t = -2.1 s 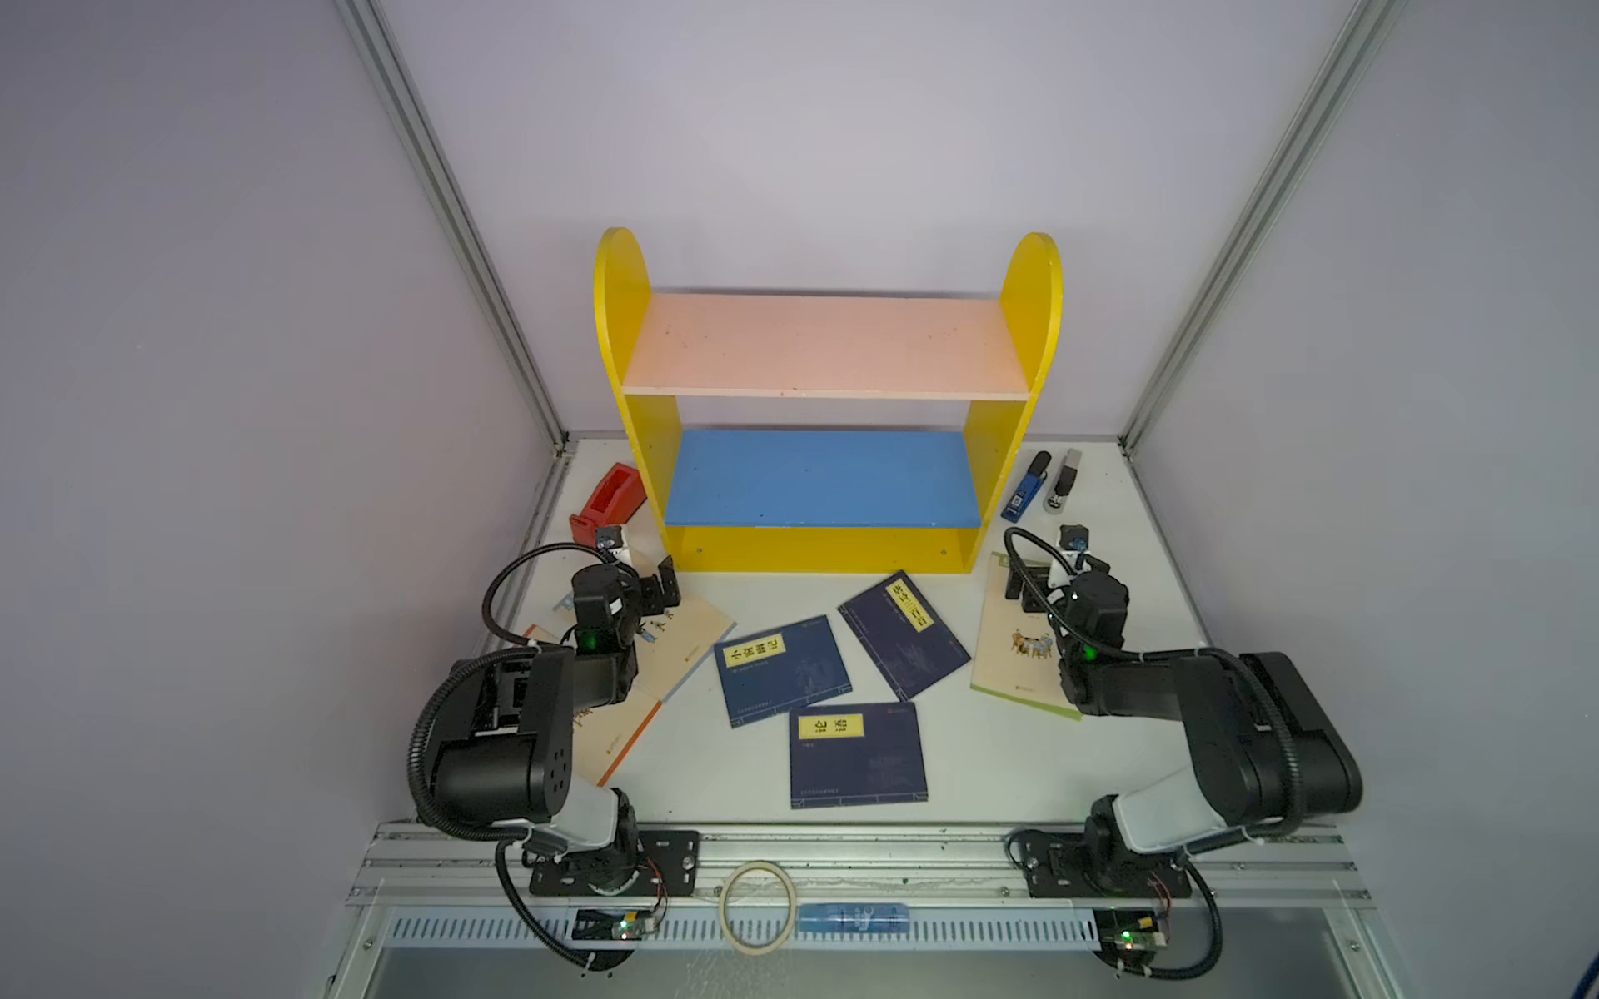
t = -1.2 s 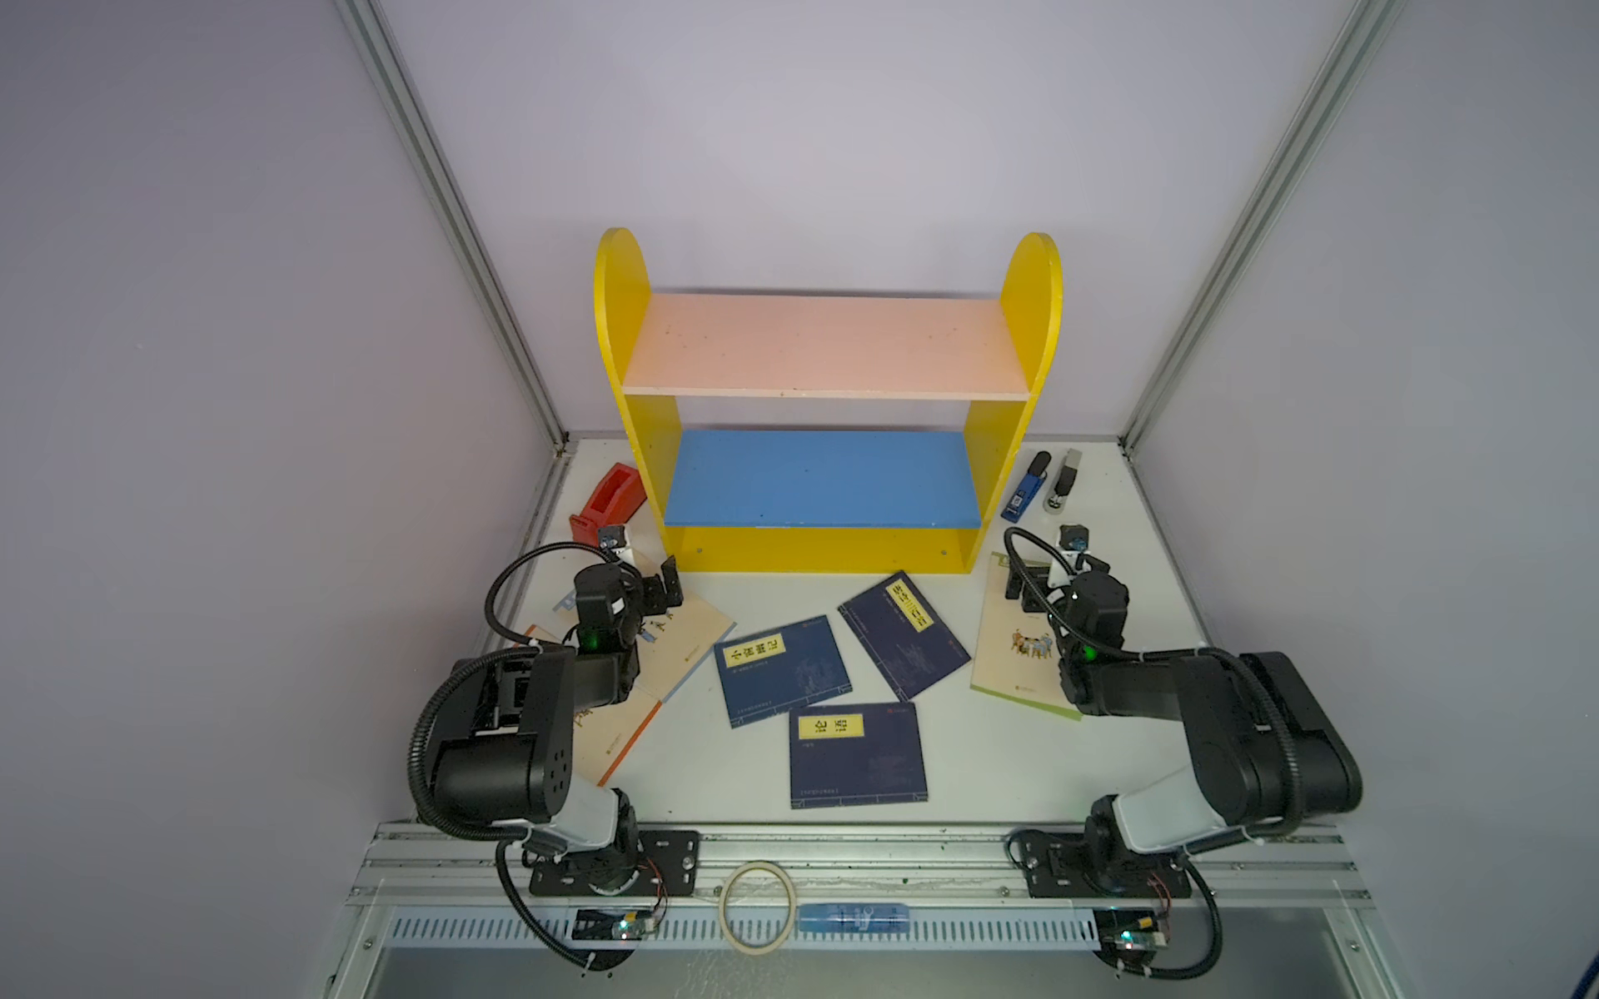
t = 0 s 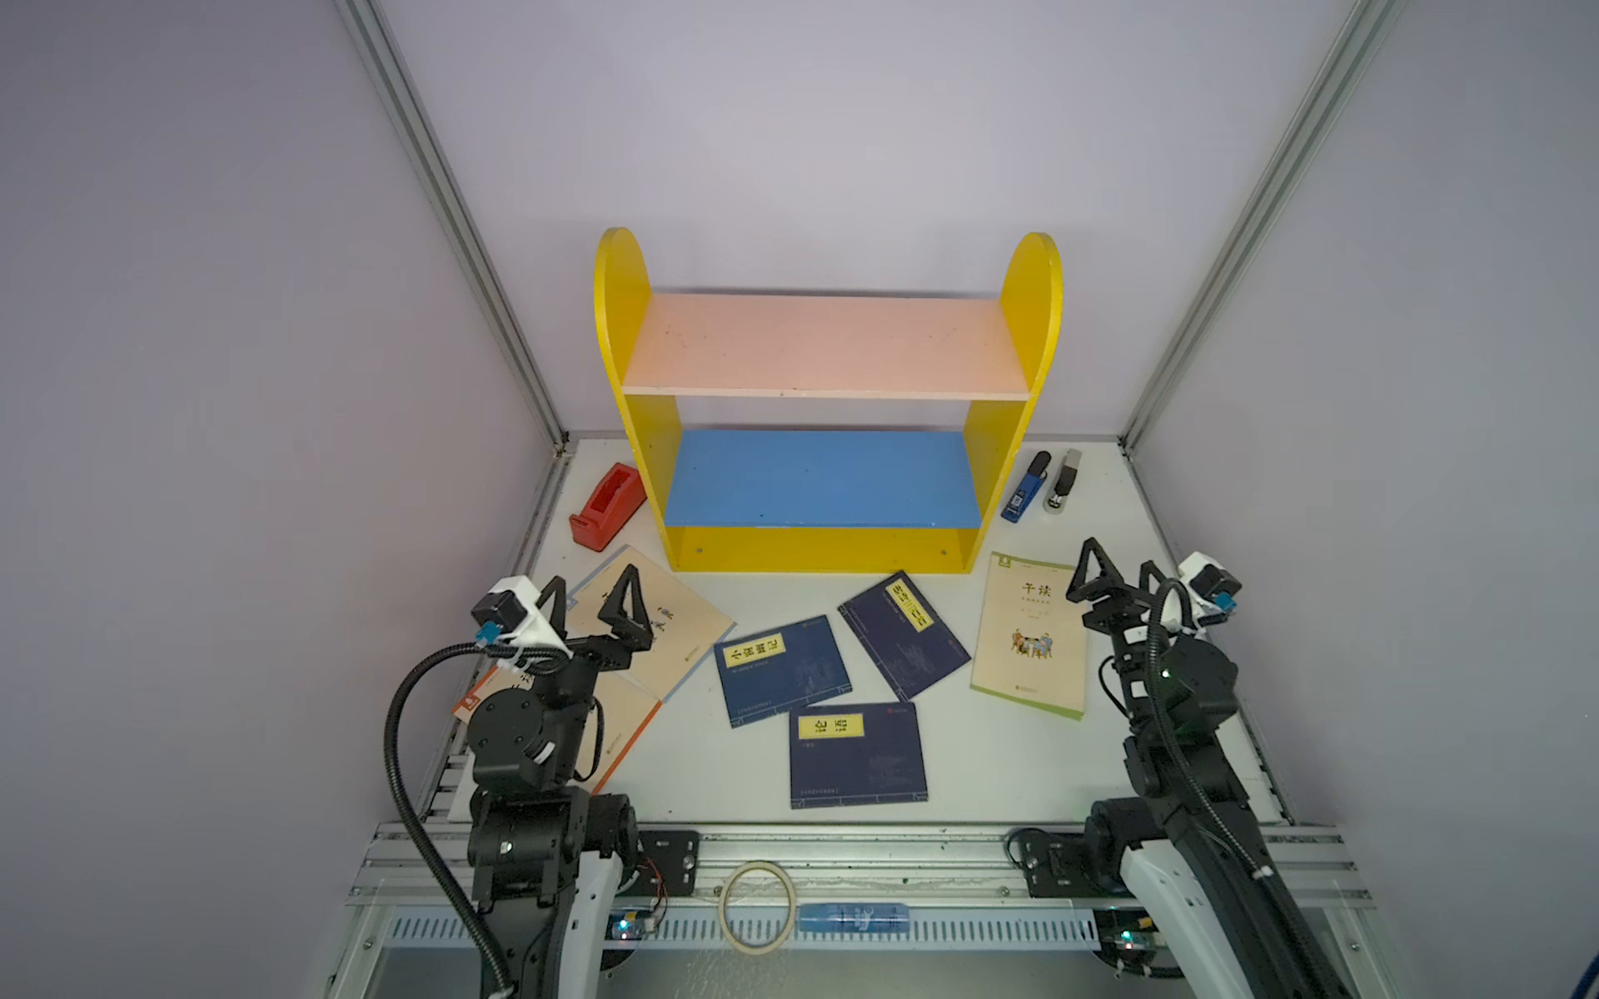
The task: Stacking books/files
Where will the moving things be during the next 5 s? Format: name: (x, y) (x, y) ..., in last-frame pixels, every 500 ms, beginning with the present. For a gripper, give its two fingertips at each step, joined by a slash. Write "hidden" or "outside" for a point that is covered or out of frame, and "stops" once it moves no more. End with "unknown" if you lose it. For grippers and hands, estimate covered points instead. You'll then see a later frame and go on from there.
robot's left gripper: (563, 577)/(632, 566) (580, 631)/(637, 601) (604, 579)/(653, 545) (643, 587)/(695, 566) (682, 577)/(740, 570) (678, 573)/(738, 566) (677, 572)/(737, 564) (676, 571)/(736, 563) (677, 572)/(737, 564) (665, 571)/(725, 556) (692, 597)/(732, 564)
robot's right gripper: (1090, 541)/(1143, 563) (1042, 560)/(1083, 573) (1004, 494)/(1059, 495) (974, 508)/(1029, 504) (991, 478)/(1022, 478) (1002, 482)/(1011, 481) (1011, 497)/(1020, 496) (1004, 488)/(1013, 487) (989, 491)/(1015, 487) (1017, 505)/(1062, 510) (1062, 547)/(1112, 581)

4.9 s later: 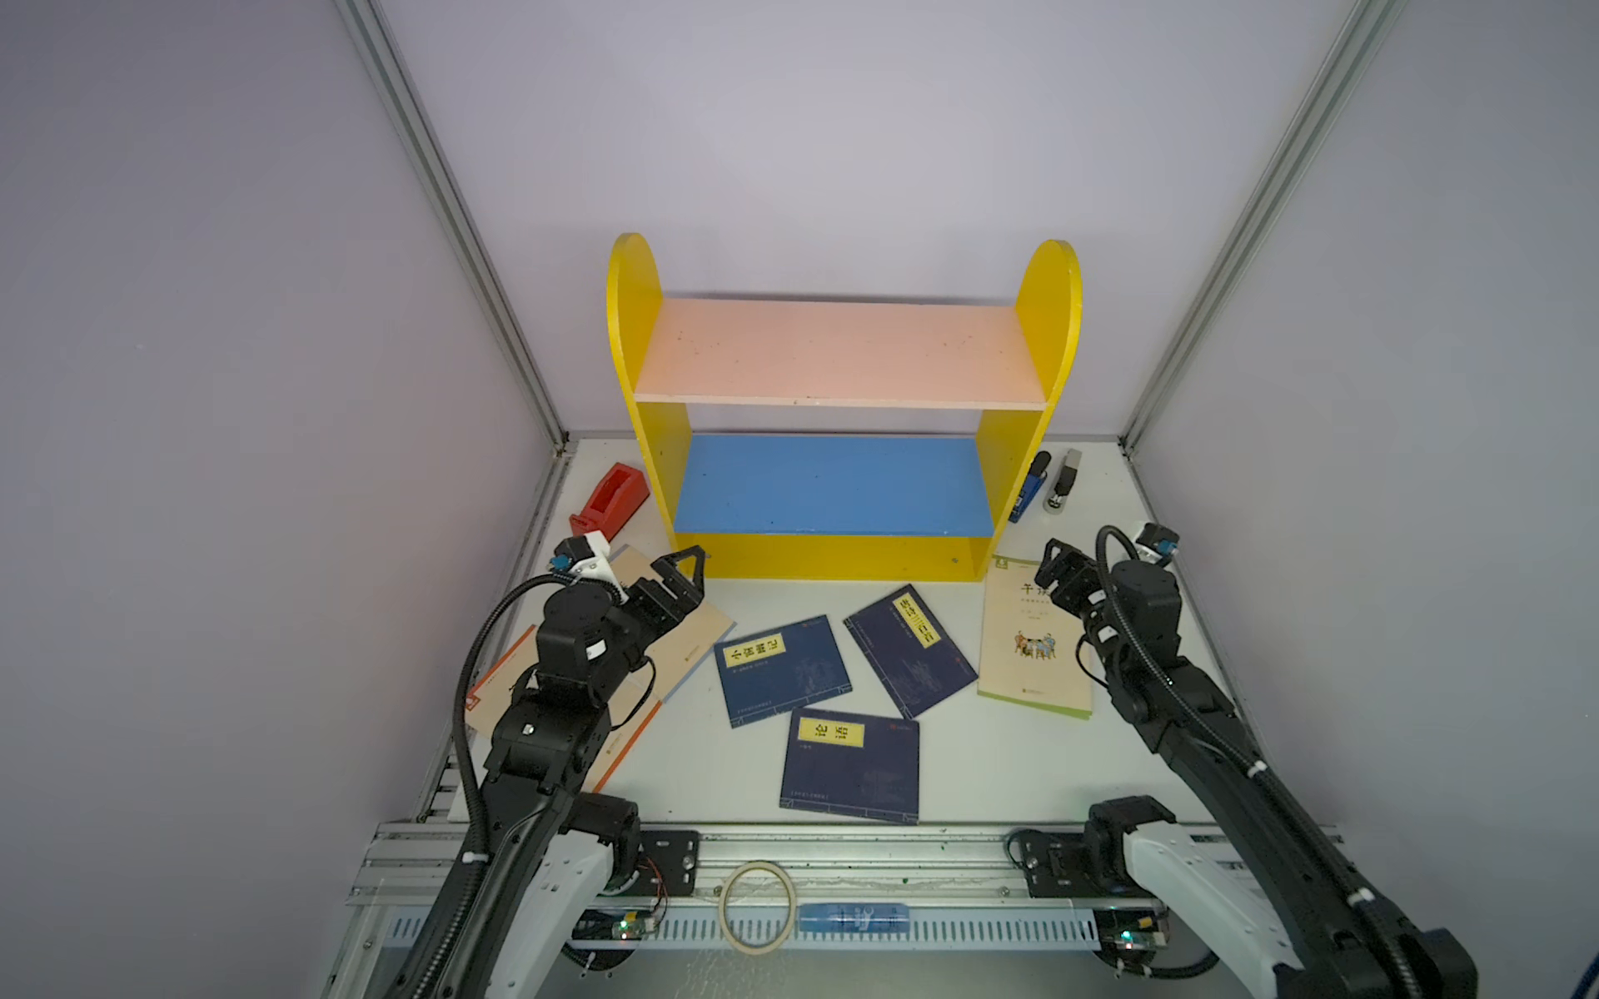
cream book with green trim: (1034, 637) (1034, 637) (1034, 637) (1030, 631) (1024, 623) (1024, 624) (1025, 623) (1028, 618) (1032, 607) stops
robot's left gripper: (659, 584)/(701, 551) (776, 640)/(829, 616) (842, 652)/(896, 632) (865, 661)/(918, 643) (903, 634)/(956, 622) (941, 633)/(990, 631) (964, 632)/(1010, 630) (975, 642)/(1017, 633) (994, 627)/(1021, 615) (1001, 625)/(1004, 623) (995, 624)/(998, 622)
robot's right gripper: (1051, 544)/(1102, 573) (1061, 602)/(1105, 645) (1071, 630)/(1110, 674) (1062, 643)/(1076, 661) (1060, 644)/(1070, 657) (1066, 651)/(1075, 664) (1064, 646)/(1073, 659) (1068, 643)/(1075, 654) (1063, 643)/(1069, 653) (1061, 645)/(1068, 657) (1057, 606)/(1077, 632)

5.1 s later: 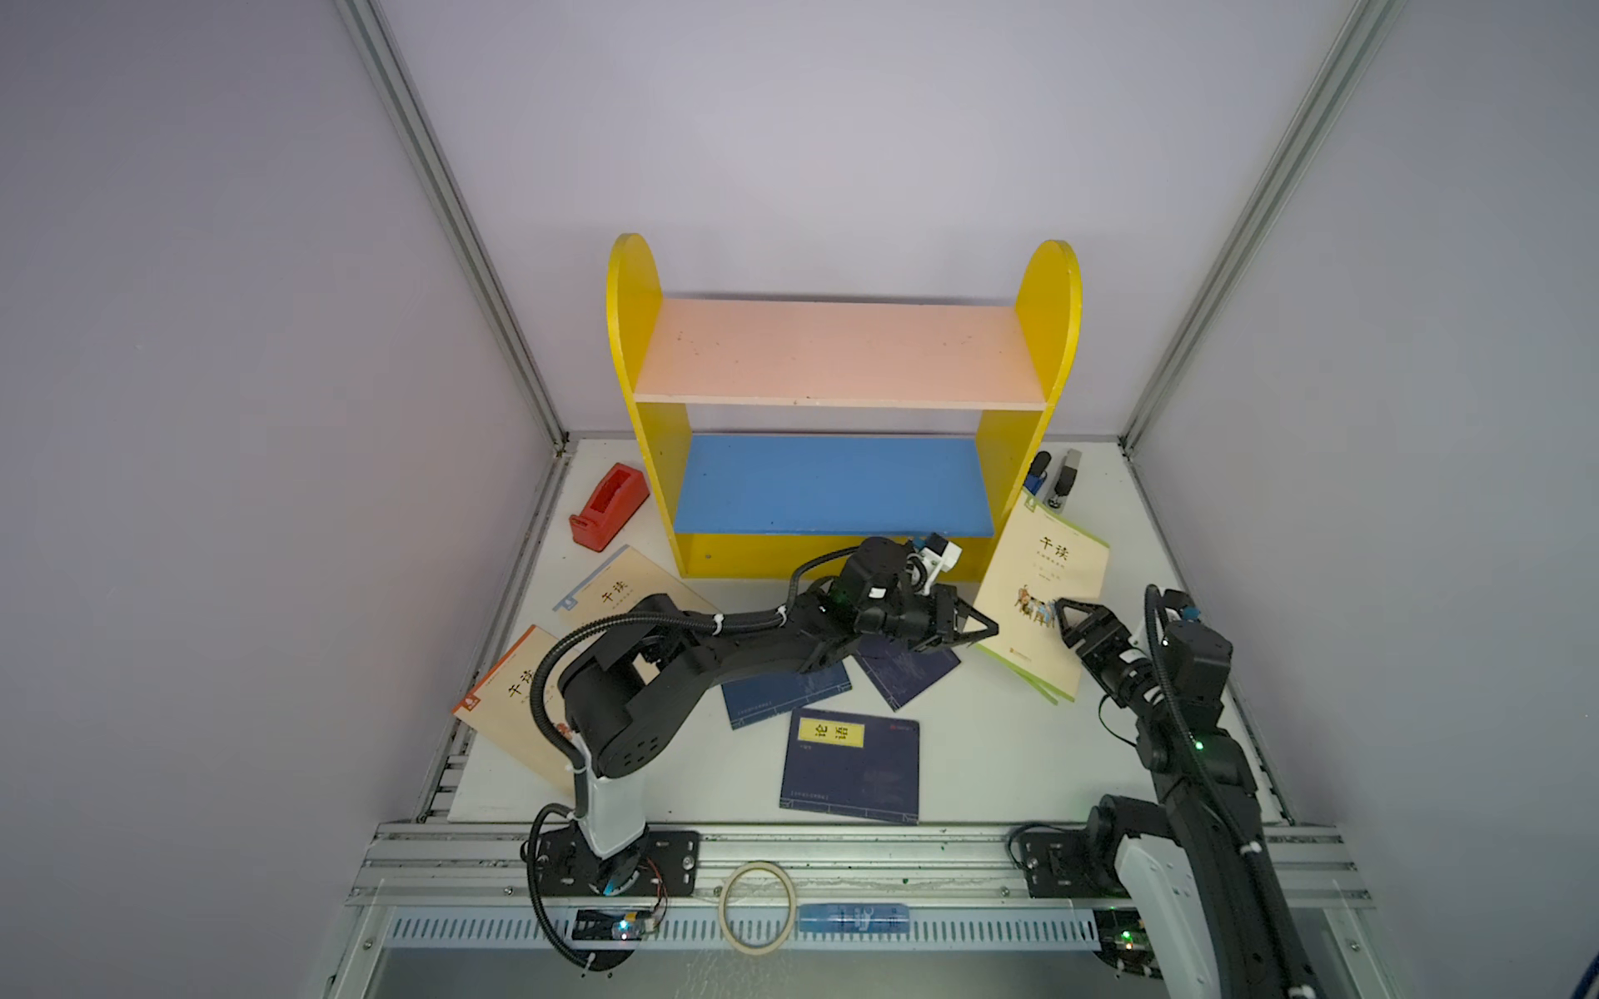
cream book with green trim: (1039, 597) (1007, 578) (971, 548) (938, 533) (908, 526) (905, 530) (893, 545) (869, 567) (835, 577) (830, 577) (807, 589)
robot's left gripper: (992, 625)/(994, 624) (950, 613)/(952, 612) (924, 603)/(926, 602) (903, 594)/(905, 593) (869, 600)/(871, 599) (864, 601)/(869, 598) (817, 569)/(833, 559) (770, 562)/(788, 546) (775, 555)/(791, 543) (777, 545)/(779, 544) (753, 566)/(754, 564)
robot's right gripper: (1057, 603)/(1081, 631) (1046, 594)/(1055, 616) (1057, 597)/(1048, 608) (965, 596)/(959, 608) (949, 592)/(948, 594) (947, 592)/(947, 592) (938, 606)/(938, 606) (923, 619)/(922, 618) (893, 628)/(893, 628) (892, 628)/(891, 628) (864, 650)/(863, 647)

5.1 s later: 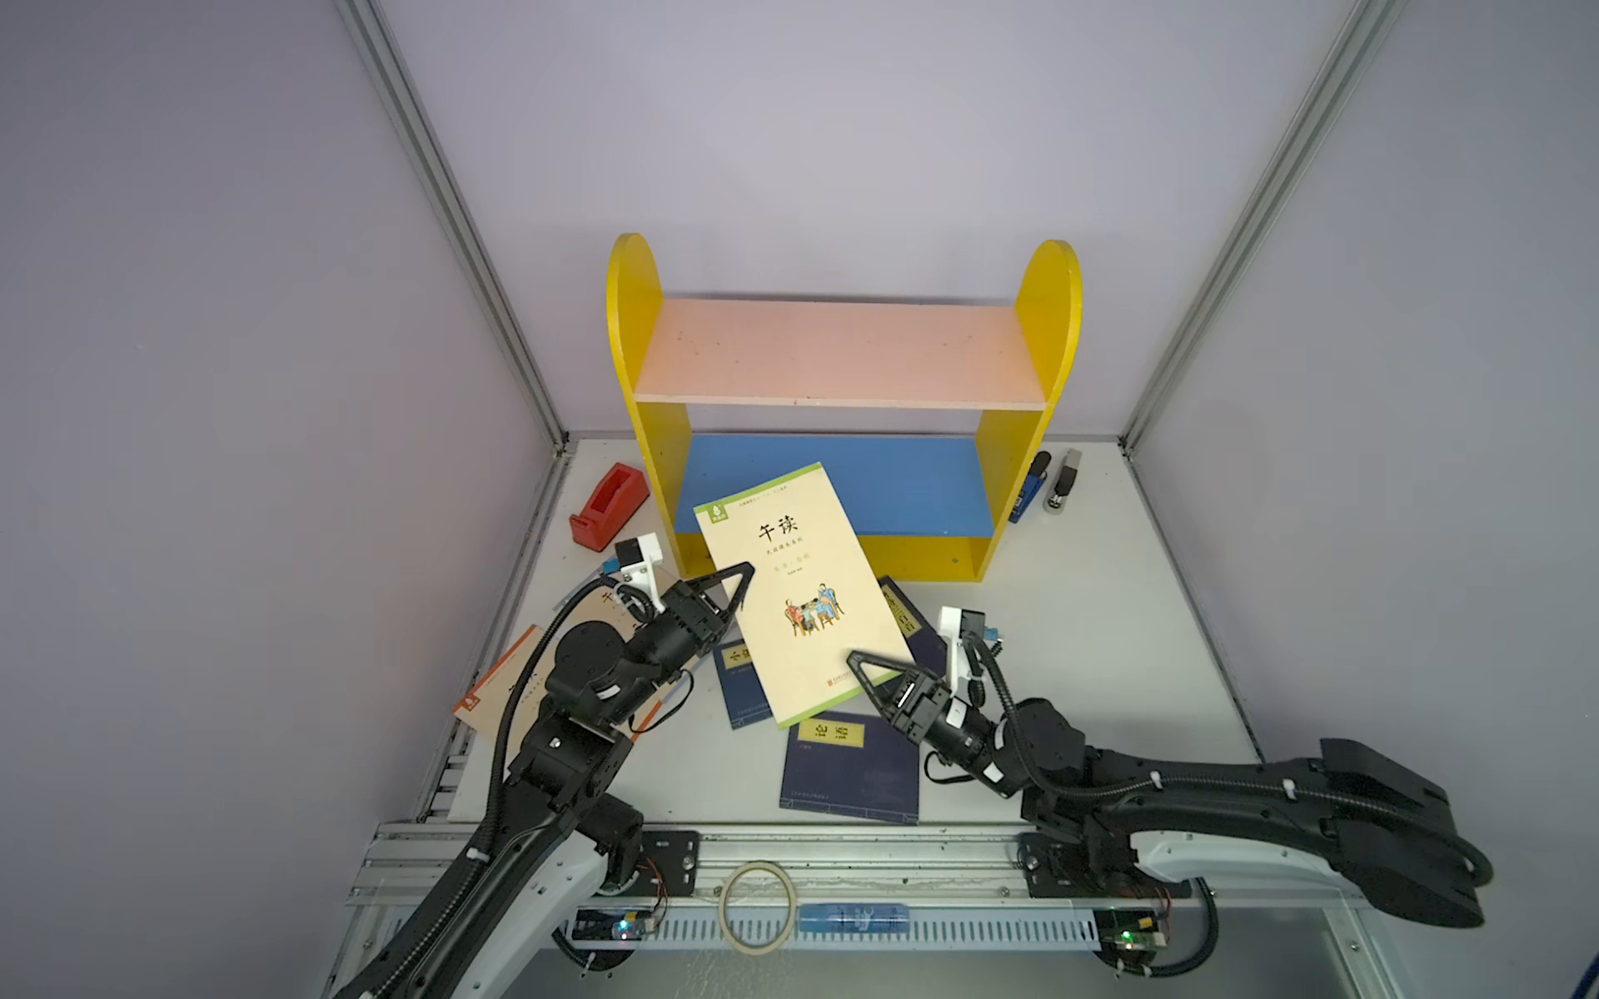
cream book with green trim: (802, 592) (767, 594) (776, 577) (784, 560) (787, 540) (779, 516) (771, 492) (779, 476) (771, 479) stops
robot's left gripper: (749, 568)/(749, 566) (715, 578)/(715, 576) (704, 588)/(704, 585) (698, 591)/(699, 586) (616, 603)/(648, 556) (639, 603)/(697, 578) stops
robot's right gripper: (851, 656)/(852, 654) (822, 638)/(822, 641) (806, 651)/(805, 655) (805, 645)/(805, 646) (847, 565)/(847, 566) (830, 544)/(830, 545) (815, 501)/(816, 502) (831, 472)/(831, 473) (824, 474)/(825, 475) (830, 474)/(843, 486) (850, 491)/(870, 502)

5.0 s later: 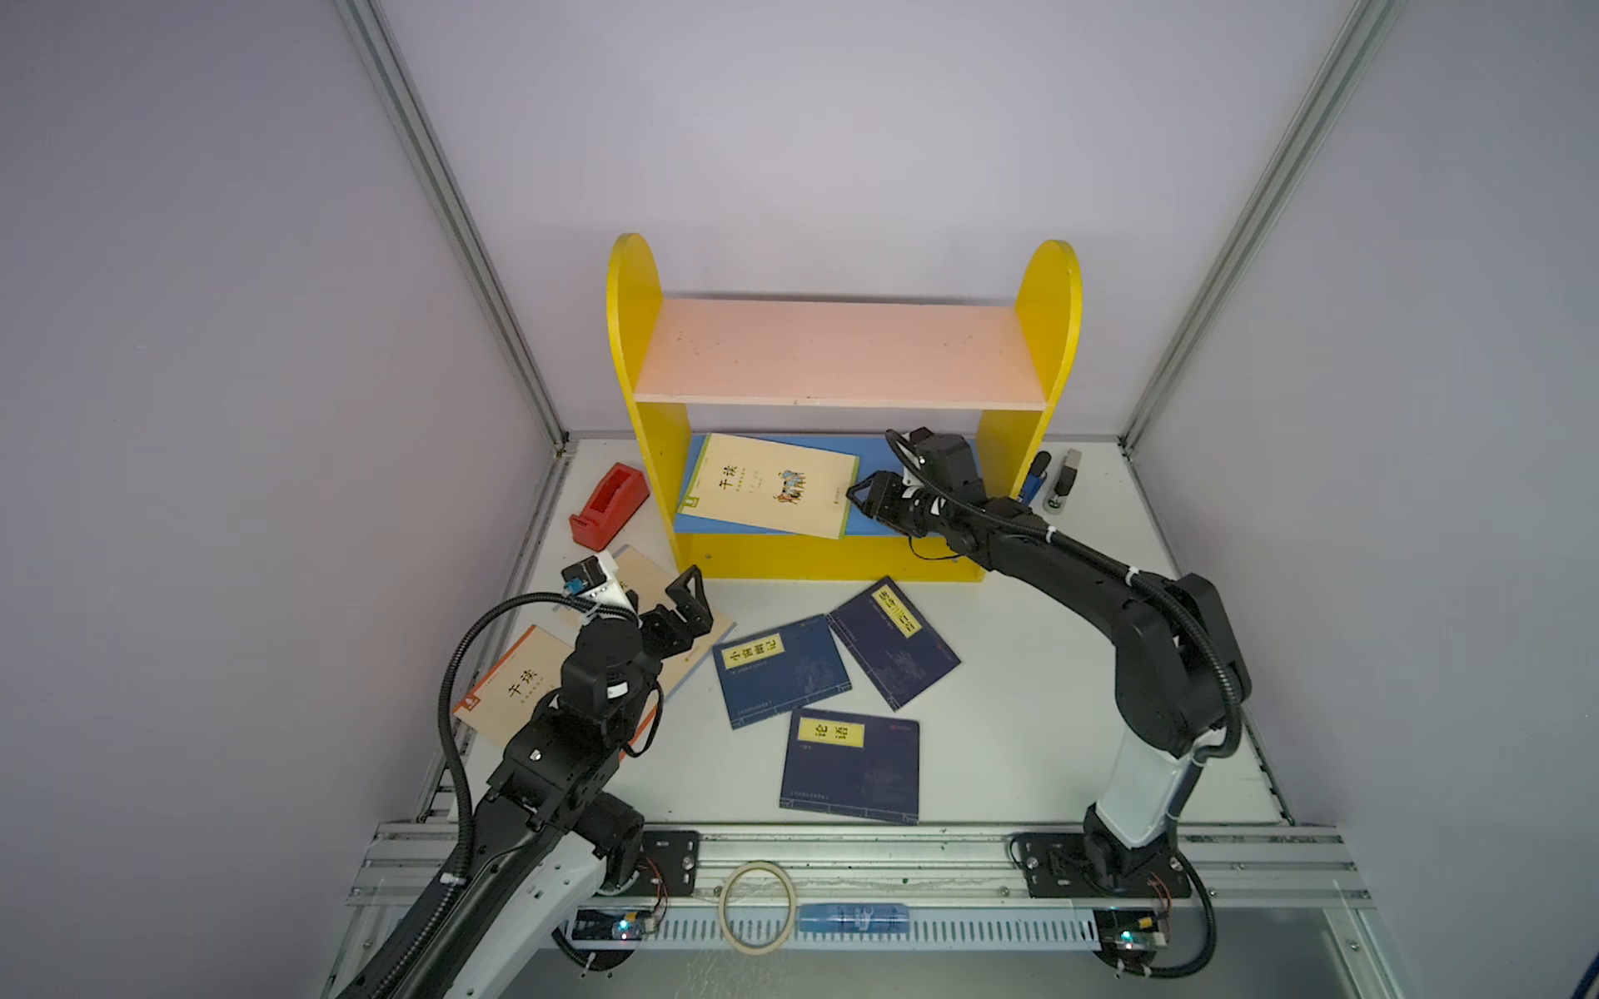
robot's left gripper: (636, 594)/(697, 570) (636, 594)/(696, 569) (638, 593)/(699, 569) (639, 593)/(700, 568) (607, 615)/(662, 572) (580, 695)/(626, 638) (621, 696)/(661, 641) (628, 686)/(663, 631) (629, 679)/(664, 625) stops
robot's right gripper: (850, 491)/(870, 502) (848, 487)/(862, 494) (834, 467)/(844, 472) (836, 468)/(851, 474) (819, 529)/(845, 530) (704, 626)/(732, 615) (690, 644)/(718, 632) (699, 630)/(727, 623) (713, 633)/(740, 626) (723, 604)/(750, 600) (708, 609)/(734, 606)

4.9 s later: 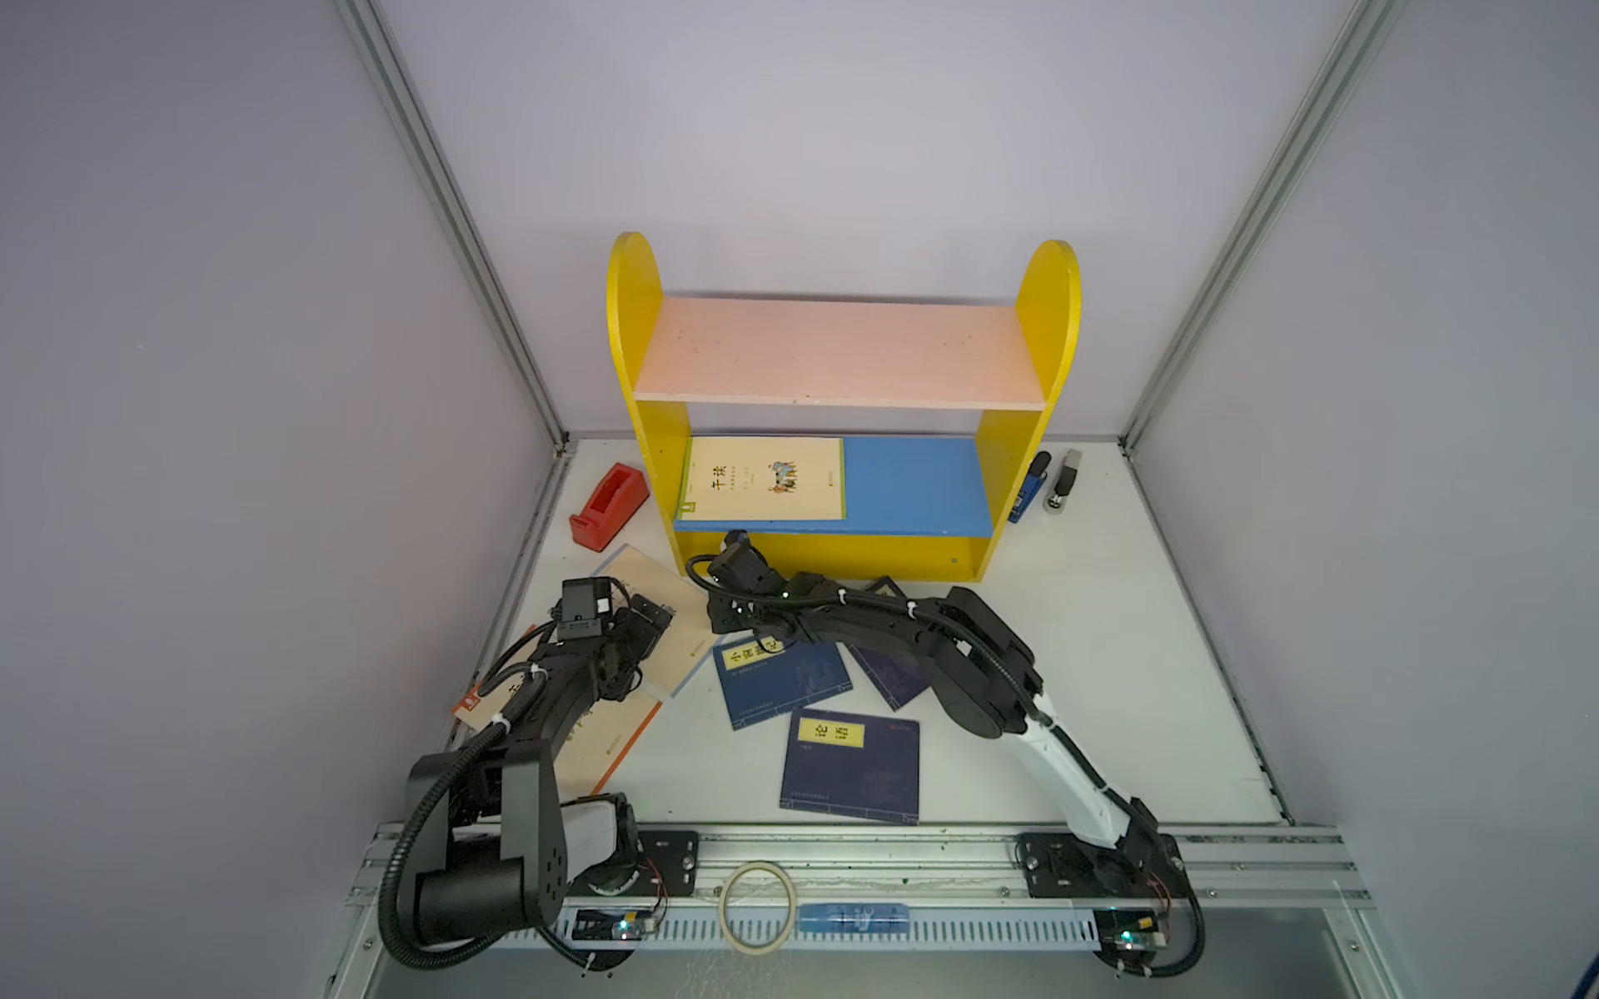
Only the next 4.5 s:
beige book with blue trim: (645, 617) (647, 612) (646, 600) (636, 596) (619, 604) (613, 600) (600, 594) (579, 593) (624, 588) (670, 582)
robot's left gripper: (631, 671)/(663, 616) (630, 664)/(662, 611) (654, 653)/(673, 601) (654, 636)/(667, 587) (655, 624)/(666, 578) (656, 616)/(659, 603) (639, 621)/(640, 617) (624, 626)/(624, 623) (639, 620)/(639, 617) (708, 623)/(710, 621)
robot's right gripper: (710, 609)/(736, 605) (702, 613)/(727, 609) (706, 612)/(729, 609) (706, 612)/(730, 609) (702, 616)/(725, 613) (702, 617)/(726, 613) (716, 631)/(744, 626) (735, 630)/(761, 627) (764, 629)/(780, 634) (780, 629)/(790, 640)

